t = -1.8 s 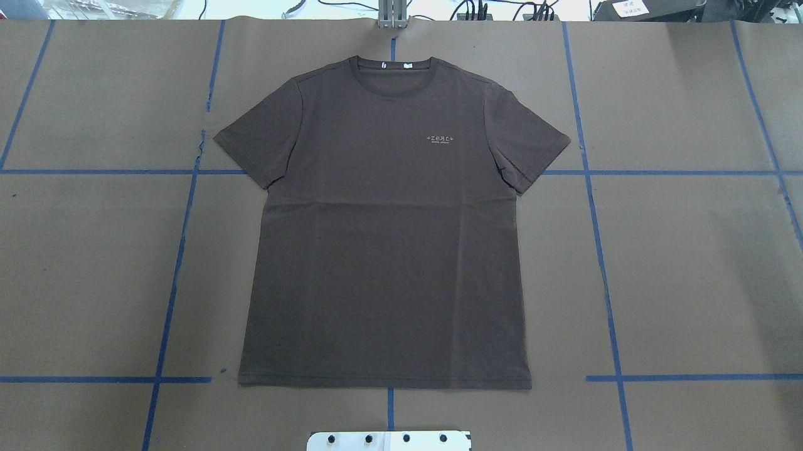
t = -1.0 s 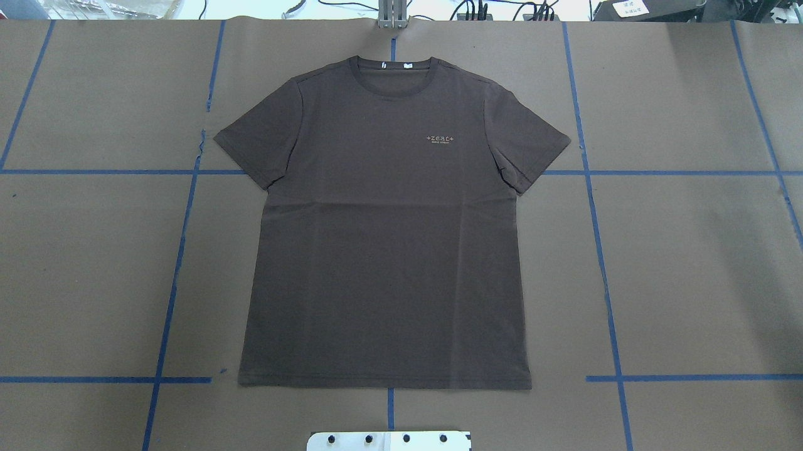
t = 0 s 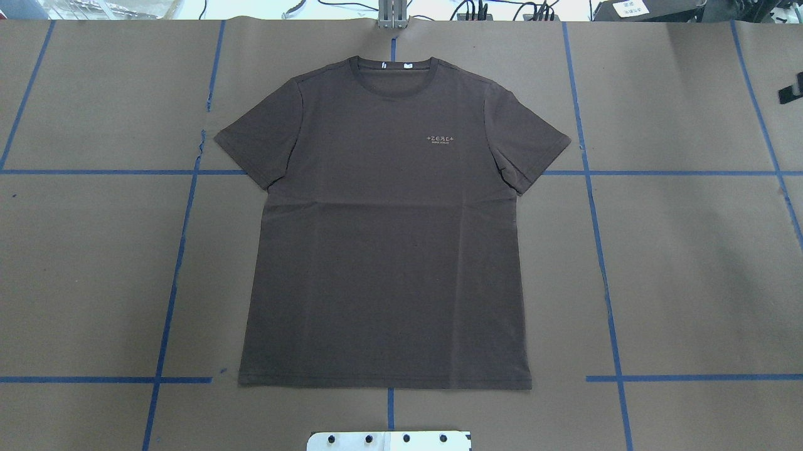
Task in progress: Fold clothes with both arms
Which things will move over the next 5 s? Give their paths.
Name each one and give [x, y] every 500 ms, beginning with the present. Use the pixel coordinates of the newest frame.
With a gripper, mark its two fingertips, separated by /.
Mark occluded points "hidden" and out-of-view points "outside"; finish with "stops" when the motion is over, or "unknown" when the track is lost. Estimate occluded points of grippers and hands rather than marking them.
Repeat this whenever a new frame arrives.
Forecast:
robot's right gripper: [779, 98]/outside [619, 89]/[658, 97] [572, 110]/[596, 114] [555, 125]/[577, 129] [550, 137]/[572, 140] [554, 137]/[577, 139] [553, 135]/[574, 137] [556, 135]/[571, 137] [551, 126]/[552, 126] [503, 115]/[504, 115] [468, 121]/[469, 121]

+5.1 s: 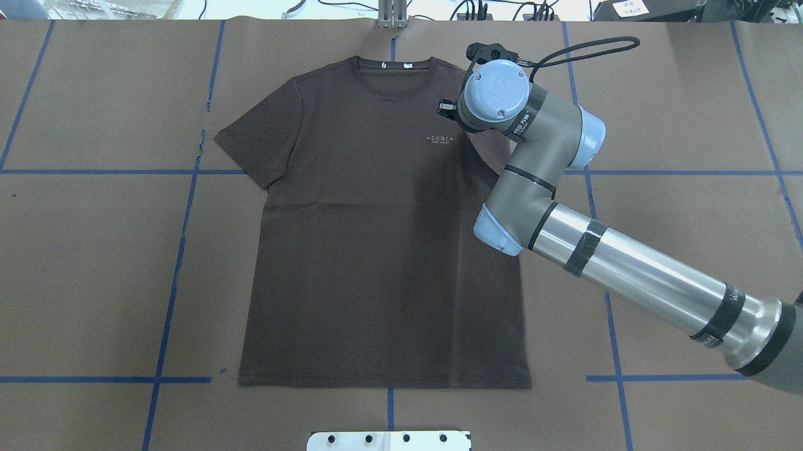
robot's left gripper: outside outside outside outside [97, 95]/[121, 96] [188, 113]/[210, 113] [208, 125]/[229, 125] [213, 129]/[233, 129] [216, 132]/[233, 131] [217, 133]/[234, 133] [227, 135]/[229, 135]
robot's right gripper: [466, 121]/[466, 121] [446, 118]/[463, 122] [445, 93]/[488, 100] [549, 72]/[596, 73] [691, 79]/[735, 74] [741, 88]/[784, 81] [747, 94]/[791, 87] [750, 97]/[793, 90] stops

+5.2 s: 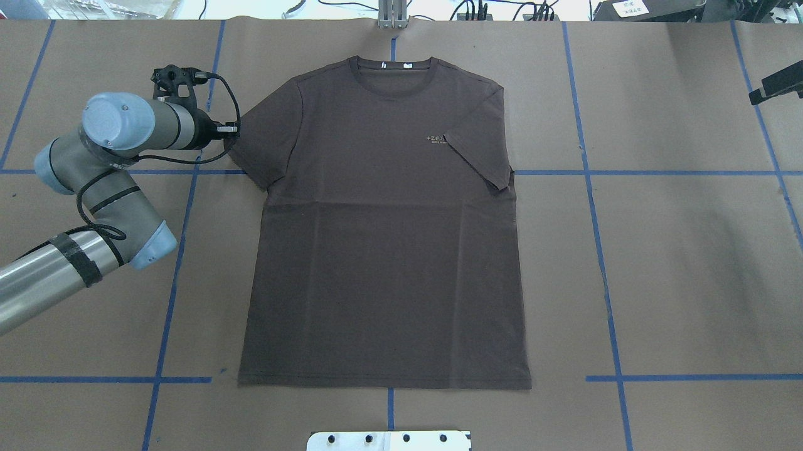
robot's left gripper: [232, 133]/[233, 133] [271, 128]/[271, 128] [306, 133]/[306, 133] [315, 130]/[318, 130] [288, 131]/[330, 133] [266, 168]/[314, 172] [267, 249]/[314, 248] [257, 321]/[299, 316] [237, 363]/[277, 359] [237, 374]/[271, 370] [240, 374]/[267, 371]
robot's right gripper: [754, 99]/[797, 92] [753, 97]/[797, 91] [752, 96]/[796, 89] [751, 95]/[795, 88] [729, 101]/[774, 96] [617, 173]/[666, 177] [564, 274]/[616, 285] [542, 316]/[593, 329] stops

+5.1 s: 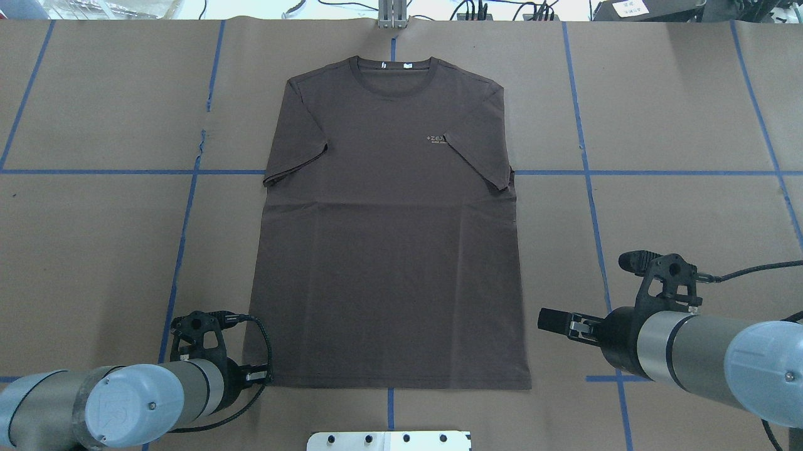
dark brown T-shirt: [389, 229] [389, 229] [389, 229] [389, 229] [389, 229] [389, 229] [389, 229] [389, 230] [389, 237] [382, 258] [373, 271]
robot's left gripper: [241, 374]/[267, 371] [255, 372]/[256, 372] [258, 372]/[259, 372] [262, 373]/[263, 372] [262, 372]/[263, 372] [261, 372]/[262, 372] [261, 372]/[262, 372] [261, 372]/[262, 372] [262, 378]/[263, 378] [214, 412]/[216, 412] [200, 347]/[201, 347]
robot's right gripper: [542, 319]/[594, 332] [540, 323]/[591, 336] [521, 350]/[563, 366] [507, 371]/[546, 386] [506, 380]/[541, 393] [509, 378]/[539, 389] [511, 375]/[539, 385] [524, 375]/[525, 376] [525, 367]/[526, 368] [559, 391]/[560, 391] [544, 331]/[546, 332]

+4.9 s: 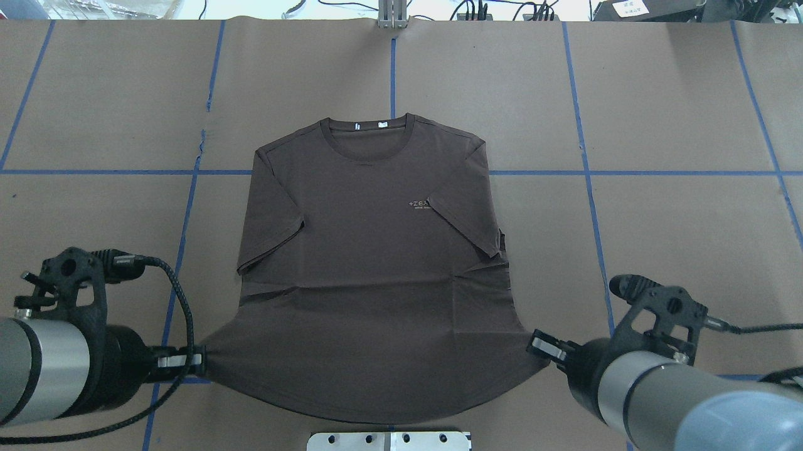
dark brown T-shirt: [374, 278] [370, 220] [370, 210] [367, 208] stops
robot's left gripper: [201, 360]/[202, 360] [201, 234]/[202, 234] [229, 163]/[230, 163] [242, 145]/[243, 145] [244, 146]/[245, 146] [235, 143]/[256, 144] [210, 150]/[255, 155] [192, 214]/[232, 214] [223, 265]/[246, 261] [231, 274]/[251, 270] [232, 273]/[245, 270]
robot's right gripper: [549, 343]/[550, 344] [530, 238]/[532, 239] [510, 190]/[511, 191] [484, 167]/[485, 168] [486, 162]/[487, 162] [481, 154]/[497, 160] [484, 154]/[528, 164] stops

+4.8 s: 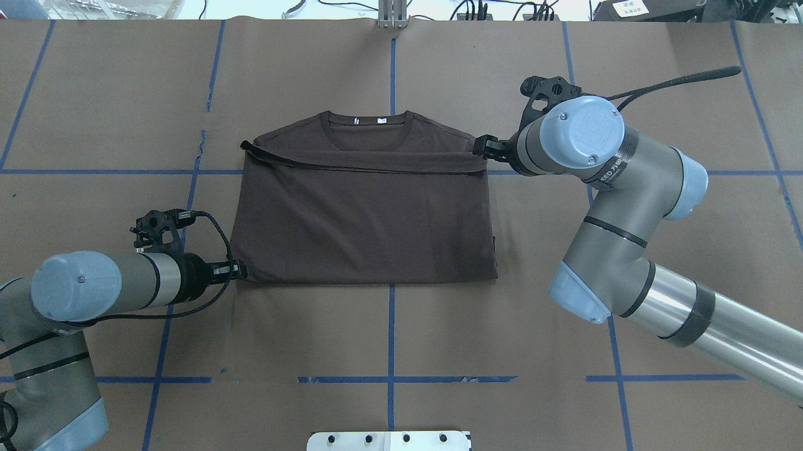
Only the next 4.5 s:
dark brown T-shirt: [364, 204] [355, 206] [335, 200] [315, 175] [296, 150] stops
robot's left gripper: [231, 274]/[247, 270] [230, 272]/[231, 272] [185, 228]/[185, 228] [189, 121]/[190, 121] [197, 65]/[199, 65] [177, 61]/[210, 65] [173, 71]/[215, 76] stops
robot's right gripper: [487, 155]/[533, 165] [487, 155]/[533, 166] [487, 155]/[532, 166] [485, 155]/[531, 166] [477, 156]/[523, 168] [441, 157]/[487, 170] [385, 142]/[430, 155] [377, 156]/[417, 165] [375, 167]/[407, 174] [377, 171]/[405, 177]

